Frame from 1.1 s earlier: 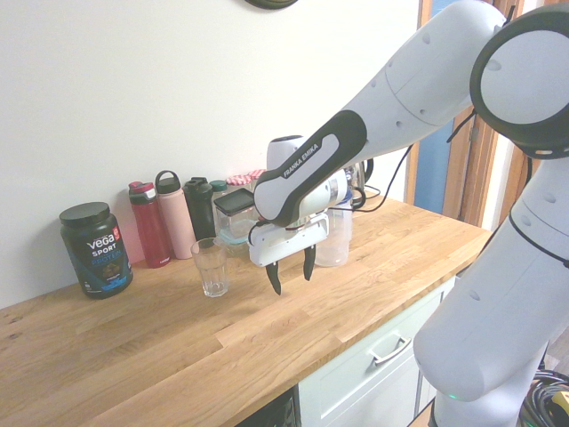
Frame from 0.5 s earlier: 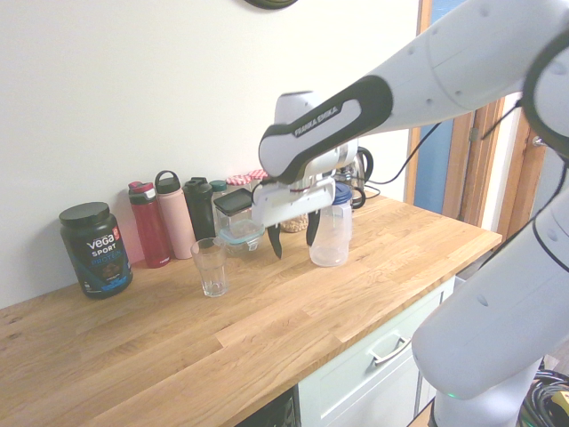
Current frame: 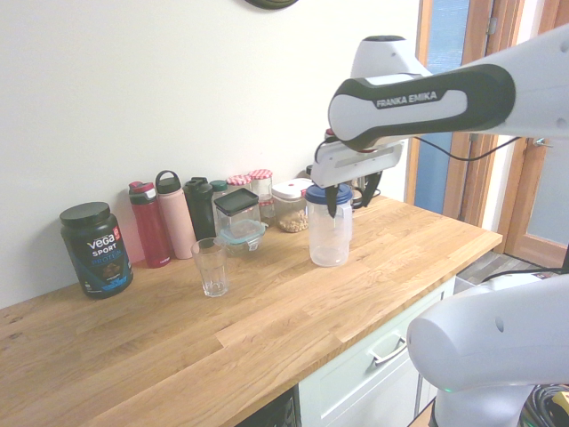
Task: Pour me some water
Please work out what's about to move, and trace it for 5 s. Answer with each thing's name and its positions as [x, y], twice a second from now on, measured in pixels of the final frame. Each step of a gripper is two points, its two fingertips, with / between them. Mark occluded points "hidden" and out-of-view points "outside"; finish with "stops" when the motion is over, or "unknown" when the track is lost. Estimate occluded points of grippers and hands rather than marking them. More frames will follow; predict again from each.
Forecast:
clear pitcher with blue lid: [330, 224] [330, 224] [330, 224] [330, 224] [327, 222] [324, 218] [318, 187] [275, 188] [249, 212] [257, 225] [256, 225]
robot gripper: [333, 217]/[365, 207] [345, 223]/[372, 212] [333, 226]/[358, 215] [332, 227]/[351, 219] [334, 224]/[345, 219] [336, 220]/[341, 217] [334, 185]/[339, 183] [295, 179]/[299, 177] [268, 197]/[271, 195] [269, 207]/[271, 204] [265, 208]/[266, 205]

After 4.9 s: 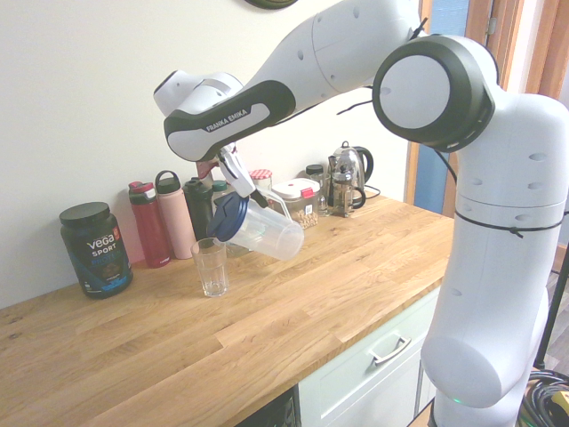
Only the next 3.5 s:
clear pitcher with blue lid: [256, 225] [254, 226] [259, 209] [290, 210] [329, 214] [327, 219] [324, 224] [323, 227]
robot gripper: [265, 208]/[267, 205] [262, 209]/[264, 205] [271, 191]/[274, 189] [302, 197]/[306, 194] [343, 205]/[348, 202] [340, 213]/[344, 211] [337, 222]/[341, 219] [334, 228]/[339, 225]

